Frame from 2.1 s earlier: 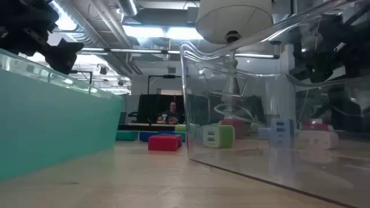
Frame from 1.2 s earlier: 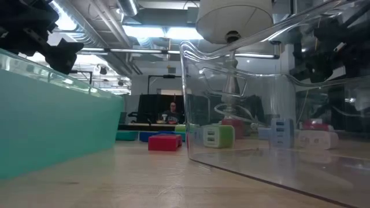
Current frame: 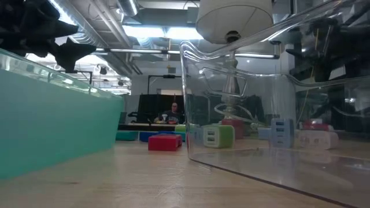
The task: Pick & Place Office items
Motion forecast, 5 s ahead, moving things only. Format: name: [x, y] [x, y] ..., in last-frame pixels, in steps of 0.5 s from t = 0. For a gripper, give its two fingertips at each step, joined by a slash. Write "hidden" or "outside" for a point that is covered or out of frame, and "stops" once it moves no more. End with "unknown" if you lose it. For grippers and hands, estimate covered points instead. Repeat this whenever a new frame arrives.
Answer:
robot's left gripper: [96, 50]/[80, 32] [97, 36]/[97, 16] [98, 29]/[93, 4] [96, 20]/outside [92, 11]/outside [98, 17]/outside outside [145, 23]/[148, 17] [157, 24]/[162, 15] [155, 29]/[160, 20] [149, 35]/[154, 28]
robot's right gripper: [292, 30]/[288, 52] [297, 20]/[293, 41] outside/[282, 9] outside outside outside [239, 12]/[246, 31] [253, 49]/[258, 63] [288, 76]/[280, 87] [318, 120]/[292, 118] [354, 156]/[320, 150]

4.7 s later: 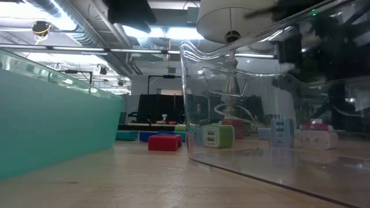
clear plastic bin: [289, 107] [289, 107] [289, 107] [289, 107] [289, 107] [289, 107] [289, 107] [289, 107] [294, 109] [299, 111] [301, 112]
pale pink charger: [317, 139] [324, 139] [323, 136] [323, 133] [323, 131] [309, 49] [258, 1] [346, 38] [354, 88] [361, 139] [359, 143]
light blue USB charger: [282, 133] [282, 133] [280, 132] [277, 131] stops
robot's left gripper: [151, 33]/[156, 25] [149, 35]/[154, 28] [149, 35]/[154, 28] [148, 37]/[153, 30] [148, 38]/[154, 32] [151, 49]/[158, 44] [170, 54]/[173, 44] [174, 53]/[177, 40] [175, 49]/[178, 36] stops
robot's right gripper: [330, 133]/[300, 130] [347, 151]/[315, 147] [337, 136]/[303, 133] [342, 161]/[304, 154] [311, 147]/[295, 143] [299, 43]/[294, 62] outside/[245, 7] [350, 41]/[334, 76] [337, 59]/[315, 97] [287, 79]/[286, 91] [270, 41]/[277, 57]

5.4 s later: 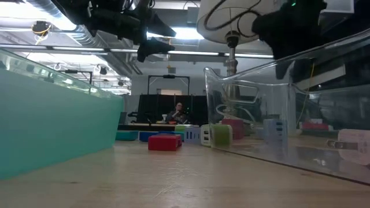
light blue USB charger: [275, 132] [275, 132] [273, 132] [271, 132] [271, 132] [262, 119] [240, 87] [233, 57] [285, 34] [308, 87] [292, 135]
robot's right gripper: [278, 85]/[294, 89] [264, 105]/[285, 111] [269, 124]/[292, 131] [248, 107]/[268, 115] [252, 124]/[274, 132] [255, 136]/[273, 141] [237, 121]/[246, 126] [211, 39]/[216, 49] [264, 4]/[268, 21] [295, 39]/[298, 57] [283, 58]/[286, 72]

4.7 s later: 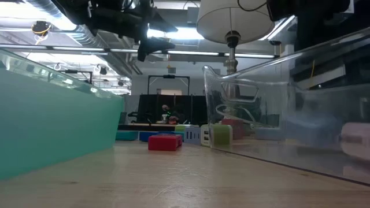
pale pink charger: [360, 140] [361, 147] stops
light blue USB charger: [309, 128] [281, 139] stops
light blue USB charger: [270, 133] hidden hidden hidden [282, 124] [271, 121] [264, 76] [302, 26] [331, 24] [320, 51] [317, 111]
robot's left gripper: [176, 46]/[179, 32] [178, 42]/[182, 27] [179, 40]/[183, 25] [179, 42]/[182, 27] [178, 44]/[182, 29] [179, 42]/[183, 27] [180, 38]/[183, 24] [181, 35]/[183, 19] outside [105, 26]/[101, 8] [100, 44]/[98, 27]
robot's right gripper: [300, 46]/[303, 69] [279, 72]/[282, 80] [269, 110]/[276, 113] [267, 120]/[274, 125] [267, 141]/[272, 142] [262, 138]/[269, 140] [254, 76]/[260, 90] outside/[287, 31] [337, 17]/[334, 54] [305, 43]/[311, 76] [274, 5]/[295, 72]

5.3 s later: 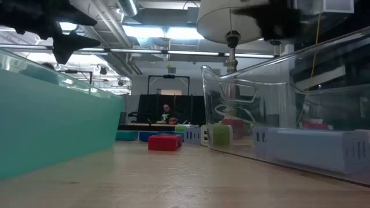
red USB charger: [232, 129] [232, 129] [232, 129] [232, 129] [232, 129] [222, 121] [208, 112] [174, 69] [158, 14] hidden hidden
lavender and white charger: [192, 132] [192, 132] [192, 132] [192, 132] [192, 132] [188, 130] [183, 127] [180, 126] stops
dark blue flash drive: [154, 137] [154, 137] [154, 137] [154, 137] [154, 137] [149, 137] [143, 137] [139, 137] stops
robot's left gripper: [101, 44]/[98, 26] [101, 42]/[99, 24] [102, 47]/[104, 31] [102, 49]/[104, 33] [101, 50]/[104, 34] [101, 52]/[103, 37] [101, 52]/[103, 37] [101, 51]/[103, 37] [102, 48]/[102, 31] [101, 45]/[99, 27] [101, 46]/[100, 28]
robot's right gripper: outside/[230, 16] [205, 40]/[211, 57] [229, 95]/[215, 96] [234, 113]/[222, 111] [238, 130]/[226, 127] [234, 131]/[228, 131] [223, 129]/[222, 131] [163, 62]/[164, 70] outside/[161, 14] outside [324, 51]/[309, 67]

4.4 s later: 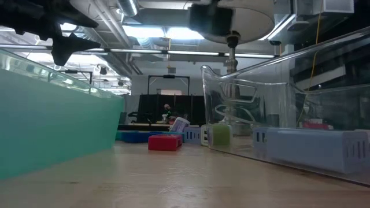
clear plastic bin: [301, 113] [301, 113] [301, 113] [301, 113] [301, 113] [301, 113] [301, 113] [305, 114] [308, 117] [311, 118] [311, 118]
light blue USB charger: [281, 139] [281, 139] [281, 139] [281, 139] [281, 139] [281, 139] [281, 139] [283, 138] [286, 137] [289, 136] [289, 136]
light blue USB charger: [317, 150] [317, 150] [317, 150] [317, 150] [317, 150] [317, 150] [317, 150] [320, 146] [324, 140] [314, 138] [314, 138]
red USB charger: hidden hidden [343, 102] [343, 102] [343, 102] [343, 102] [343, 102] [349, 114] [357, 134] stops
robot's left gripper: [101, 46]/[99, 27] [101, 46]/[100, 28] [101, 46]/[100, 28] [100, 50]/[99, 31] [96, 50]/[90, 29] [94, 52]/[87, 32] [91, 58]/[84, 39] [91, 58]/[84, 39] [88, 57]/[81, 37] [88, 57]/[80, 36] [91, 59]/[85, 39]
robot's right gripper: outside [335, 38]/[317, 59] [322, 54]/[297, 80] [199, 5]/[224, 37] outside/[134, 10] [179, 29]/[179, 30] [222, 77]/[223, 77] [275, 125]/[275, 125] [267, 129]/[267, 129] [262, 131]/[262, 131] [205, 64]/[210, 70]

